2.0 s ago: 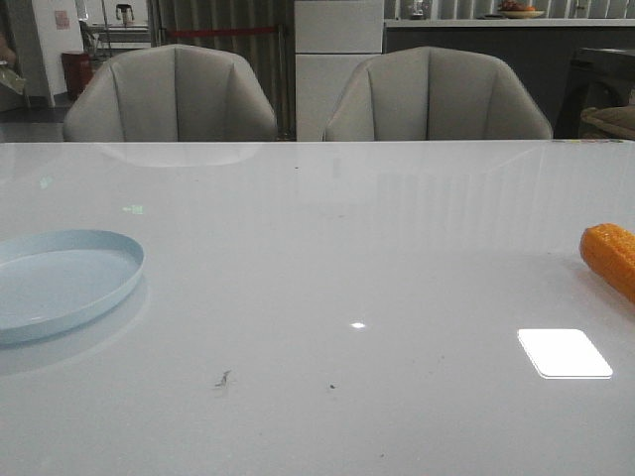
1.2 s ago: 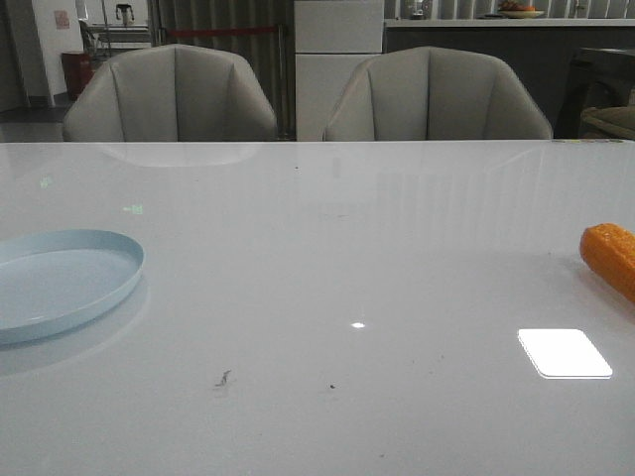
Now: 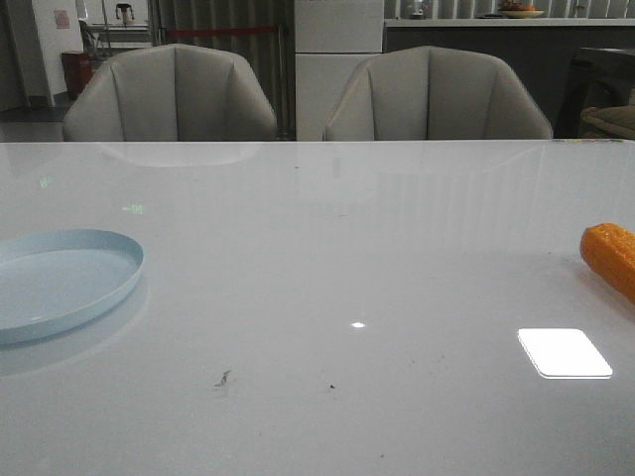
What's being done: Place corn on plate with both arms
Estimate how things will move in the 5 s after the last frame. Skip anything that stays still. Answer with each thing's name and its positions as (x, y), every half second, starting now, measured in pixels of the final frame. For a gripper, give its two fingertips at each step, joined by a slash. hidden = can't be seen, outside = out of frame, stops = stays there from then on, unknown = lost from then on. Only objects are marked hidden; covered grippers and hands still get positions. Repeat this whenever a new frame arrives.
light blue plate: (30, 287) (30, 287) (30, 287) (30, 287) (30, 287) (30, 287) (30, 286) (32, 284) (55, 239) (190, 171) (296, 228)
robot's left gripper: outside outside outside outside outside outside outside outside outside (74, 147)/(85, 141) (215, 214)/(226, 211)

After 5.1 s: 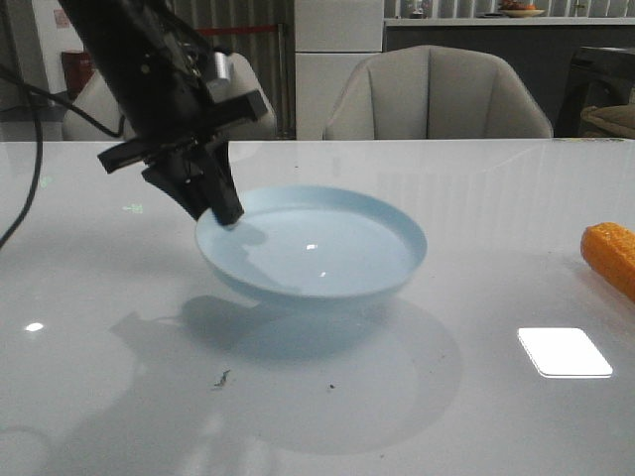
light blue plate: (312, 248) (303, 305) (302, 315) stops
orange corn cob: (632, 269) (632, 269) (632, 269) (632, 269) (632, 269) (632, 269) (632, 269) (633, 269) (633, 269) (633, 269) (557, 185)
robot's left gripper: (220, 235)/(231, 232) (208, 279)/(241, 276) (215, 212)/(252, 211) outside outside outside outside stops
robot's right gripper: outside outside outside outside outside outside outside outside (627, 286)/outside (630, 290)/outside (524, 193)/(573, 207)

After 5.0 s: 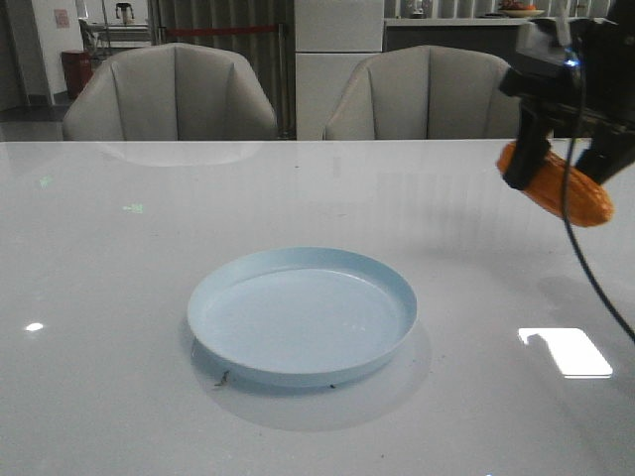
orange corn cob: (556, 183) (410, 169) (349, 215) (326, 279) (327, 281) (340, 282) (354, 279) stops
robot's right gripper: (520, 191)/(569, 205) (349, 178)/(396, 187) (311, 220)/(360, 226) (283, 290)/(333, 301) (274, 284)/(333, 293) (269, 74)/(326, 90) outside outside outside outside outside

